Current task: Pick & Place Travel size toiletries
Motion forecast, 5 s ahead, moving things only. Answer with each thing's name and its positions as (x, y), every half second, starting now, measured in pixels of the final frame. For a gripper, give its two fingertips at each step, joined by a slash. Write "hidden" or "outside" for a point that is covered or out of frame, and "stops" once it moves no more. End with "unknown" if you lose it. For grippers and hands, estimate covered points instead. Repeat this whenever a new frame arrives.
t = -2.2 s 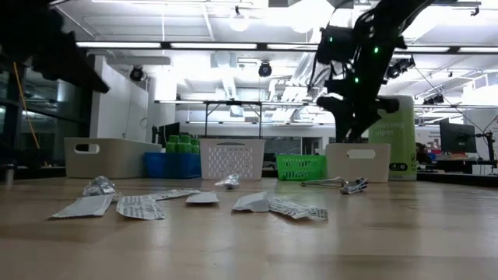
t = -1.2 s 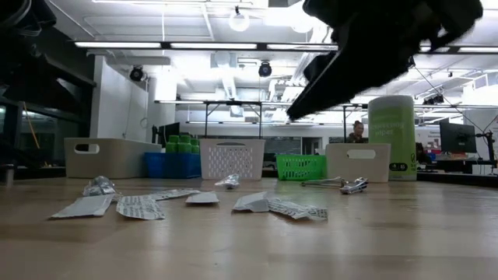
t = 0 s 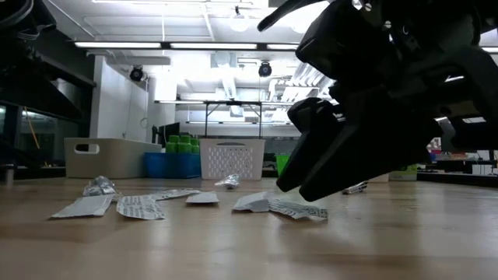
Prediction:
printed paper scrap: (296, 208) (293, 210) (293, 210) (301, 184) (311, 161) (328, 148) (346, 136) hidden hidden hidden hidden
creased white paper scrap: (252, 202) (245, 203) (239, 204) (236, 205) stops
robot's left gripper: (76, 114)/(80, 116) (76, 114)/(80, 117) (74, 116)/(77, 119) (74, 116)/(77, 119) (74, 116)/(77, 119) (74, 116)/(77, 119) (72, 120)/(74, 122) (65, 126)/(67, 129) (62, 129)/(64, 131) (62, 130)/(64, 131) (58, 135)/(60, 134)
robot's right gripper: (298, 194)/(279, 186) (287, 199)/(270, 191) (298, 234)/(285, 224) (292, 228)/(291, 227) (309, 135)/(309, 135) (345, 111)/(345, 111) (348, 125)/(348, 125) (349, 129)/(349, 127) (335, 126)/(342, 122) (300, 73)/(298, 88) (274, 56)/(267, 75)

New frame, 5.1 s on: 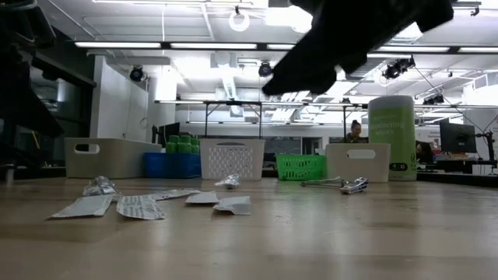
creased white paper scrap: (234, 205) (234, 205) (235, 206) (236, 206) (237, 205) (232, 204) (263, 208) (274, 202) (276, 197) (283, 145) (326, 103)
robot's left gripper: (57, 135)/(59, 134) (54, 138)/(56, 136) (54, 138)/(55, 137) (54, 138)/(55, 137) (77, 155)/(82, 160) (93, 148)/(93, 148) (95, 144)/(93, 141) stops
robot's right gripper: (271, 75)/(264, 91) (252, 121)/(247, 123) (222, 156)/(225, 152) (223, 204)/(229, 194) (239, 222)/(244, 216) (247, 220)/(248, 218) (252, 194)/(253, 188) (279, 217)/(278, 207) (288, 220)/(288, 217) (281, 143)/(281, 143) (326, 99)/(326, 99)

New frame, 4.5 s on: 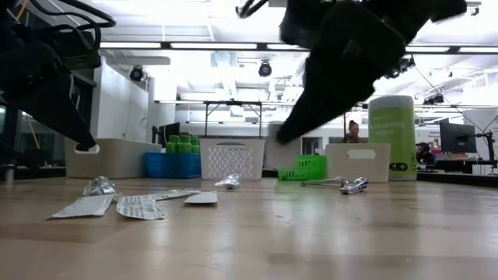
creased white paper scrap: (283, 145) (326, 103) (356, 133) (354, 144) hidden hidden hidden hidden hidden hidden hidden
robot's left gripper: (93, 146)/(90, 143) (92, 146)/(90, 143) (91, 146)/(89, 143) (88, 148)/(85, 145) (90, 145)/(87, 137) (97, 137)/(91, 124) (99, 135)/(92, 121) (113, 113)/(108, 95) (104, 154)/(80, 152) (100, 173)/(87, 166) (100, 196)/(85, 199)
robot's right gripper: (281, 143)/(281, 143) (326, 99)/(326, 99) (357, 127)/(357, 127) (357, 131)/(360, 125) (349, 135)/(356, 134) (320, 114)/(324, 117) (292, 50)/(294, 63) (303, 41)/(308, 52) (302, 37)/(308, 51) (306, 36)/(311, 50) (307, 40)/(311, 54)

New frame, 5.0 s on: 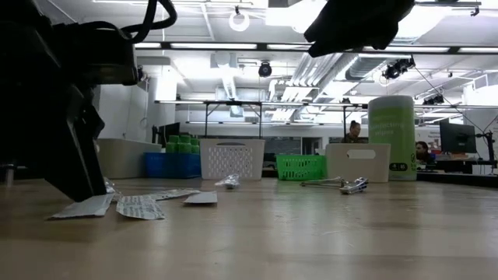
large white paper scrap: (86, 206) (89, 204) (103, 196) (81, 184) (138, 128) (217, 62) (234, 52) (232, 59) (229, 58) (287, 72) hidden
robot's left gripper: (100, 196)/(85, 199) (99, 211)/(82, 221) (86, 220)/(78, 224) (68, 192)/(68, 192) (161, 106)/(161, 106) (223, 35)/(223, 35) (228, 44)/(228, 44) (226, 50)/(226, 50) (222, 54)/(222, 54) (167, 56)/(166, 54) (148, 61)/(146, 58)
robot's right gripper: (307, 40)/(311, 54) (307, 41)/(311, 54) (307, 41)/(311, 54) (309, 42)/(313, 56) (317, 76)/(318, 90) (256, 65)/(261, 77) (219, 54)/(229, 67) (224, 64)/(226, 66) (225, 68)/(225, 68) (288, 82)/(288, 83) (355, 120)/(355, 120)

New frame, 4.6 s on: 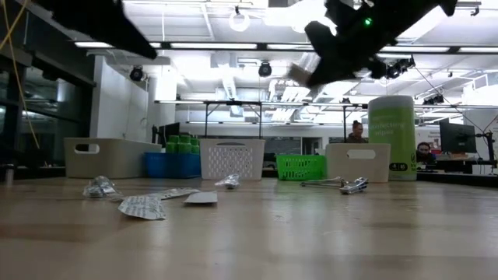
robot's left gripper: (159, 57)/(158, 54) (148, 61)/(146, 58) (148, 62)/(145, 58) (145, 74)/(143, 70) (157, 109)/(140, 109) (174, 144)/(149, 146) (179, 171)/(147, 178) (188, 189)/(160, 198) (182, 193)/(157, 199) (166, 199)/(156, 201) (172, 183)/(157, 185)
robot's right gripper: (307, 84)/(308, 84) (356, 129)/(356, 129) (355, 147)/(360, 146) (343, 123)/(353, 122) (325, 95)/(331, 98) (328, 81)/(332, 86) (327, 78)/(332, 84) (327, 77)/(331, 83) (327, 78)/(332, 84) stops

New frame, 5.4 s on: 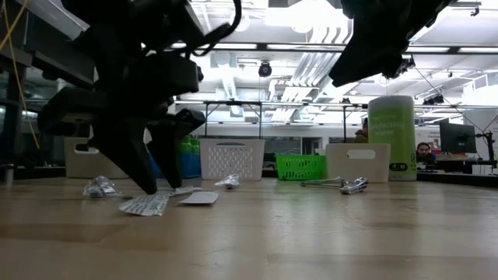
long printed paper scrap: (168, 192) (177, 194) (180, 194) (162, 188) (156, 172) (172, 154) (187, 137) (198, 118) (203, 114) (205, 118) (253, 116)
robot's left gripper: (176, 187)/(153, 192) (174, 211)/(150, 218) (153, 235)/(152, 236) (144, 202)/(144, 202) (159, 172)/(159, 172) (186, 151)/(186, 151) (193, 127)/(193, 127) (204, 109)/(204, 109) (205, 109)/(205, 109) (206, 127)/(200, 126) (188, 113)/(179, 113)
robot's right gripper: (331, 78)/(334, 85) (331, 78)/(334, 85) (331, 78)/(335, 86) (320, 86)/(324, 92) (252, 100)/(258, 104) (229, 143)/(233, 140) (226, 143)/(226, 125) (211, 126)/(210, 112) (211, 123)/(211, 120) (215, 132)/(215, 131) (263, 132)/(263, 132)

